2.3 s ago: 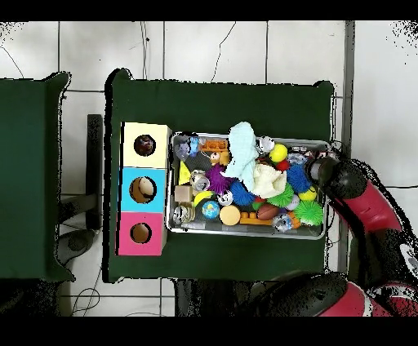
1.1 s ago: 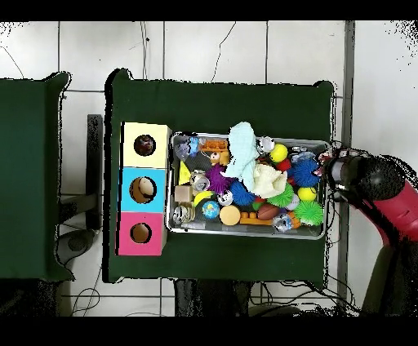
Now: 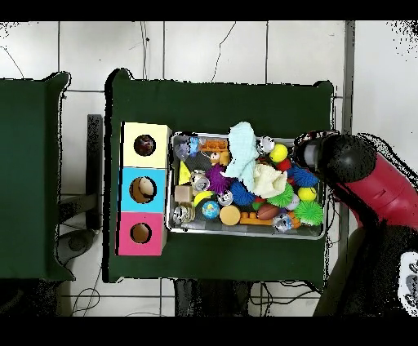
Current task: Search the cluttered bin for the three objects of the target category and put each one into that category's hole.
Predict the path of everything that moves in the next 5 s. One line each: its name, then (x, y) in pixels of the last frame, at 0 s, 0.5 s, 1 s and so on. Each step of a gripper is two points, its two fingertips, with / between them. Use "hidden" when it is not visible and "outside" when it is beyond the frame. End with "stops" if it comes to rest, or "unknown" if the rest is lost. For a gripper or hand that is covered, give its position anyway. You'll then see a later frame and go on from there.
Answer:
small multicolored toy: hidden hidden hidden (314, 166) (301, 143) (277, 120) (250, 107) (235, 99) (227, 97) (221, 88) (206, 80)
gripper: (318, 149)/(318, 149) (326, 149)/(326, 149) (333, 158)/(333, 158) (330, 156)/(330, 156) (318, 129)/(318, 129) (295, 104)/(295, 104) (264, 94)/(264, 94) (248, 86)/(248, 86) (240, 87)/(240, 87) (234, 78)/(234, 78) (219, 70)/(219, 70)

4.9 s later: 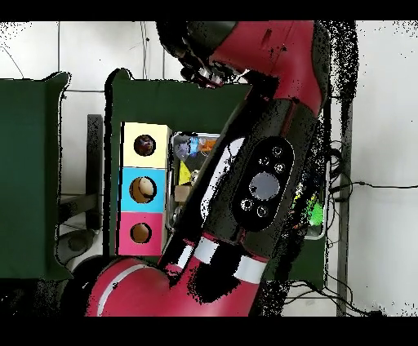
small multicolored toy: (209, 80) (196, 76) (185, 72) (173, 69) (167, 70) (174, 91) (193, 111) (207, 124) (204, 124) (198, 122) (189, 113)
gripper: (223, 71)/(223, 71) (211, 68)/(211, 68) (200, 66)/(200, 66) (188, 62)/(188, 62) (176, 58)/(176, 58) (183, 85)/(183, 85) (206, 105)/(206, 105) (226, 118)/(226, 118) (218, 116)/(218, 116) (214, 117)/(214, 117) (206, 108)/(206, 108)

